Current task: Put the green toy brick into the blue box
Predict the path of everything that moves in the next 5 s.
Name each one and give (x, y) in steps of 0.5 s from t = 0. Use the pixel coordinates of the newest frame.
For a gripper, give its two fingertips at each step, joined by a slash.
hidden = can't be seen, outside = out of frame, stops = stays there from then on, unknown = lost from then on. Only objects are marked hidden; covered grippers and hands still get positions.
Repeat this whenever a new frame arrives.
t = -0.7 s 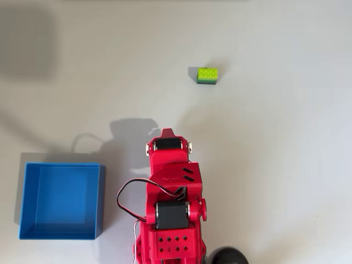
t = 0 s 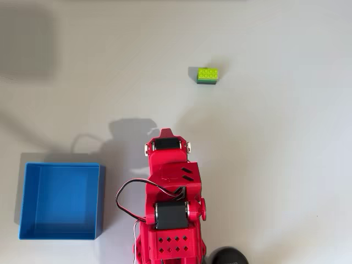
red robot gripper: (166, 129)/(166, 134) (175, 122)/(174, 130) (184, 116)/(183, 127) (194, 102)/(191, 117) (205, 84)/(201, 103) (211, 71)/(206, 92) (210, 68)/(206, 87) (209, 70)/(207, 83) (208, 72)/(207, 82) (202, 69)/(201, 79) (169, 78)/(169, 87)

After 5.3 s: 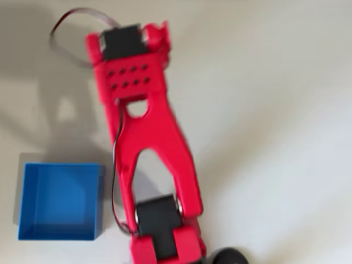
green toy brick: hidden hidden (56, 197) (58, 193) (64, 193) (73, 194) hidden hidden hidden (73, 194) (73, 194)
red robot gripper: (140, 87)/(141, 97) (70, 165)/(79, 172) (52, 195)/(62, 200) (54, 190)/(64, 195) (49, 189)/(64, 196) (45, 181)/(65, 191) (61, 165)/(78, 177) (99, 155)/(110, 164) (137, 145)/(142, 152) (162, 139)/(162, 144) (164, 139)/(165, 144)

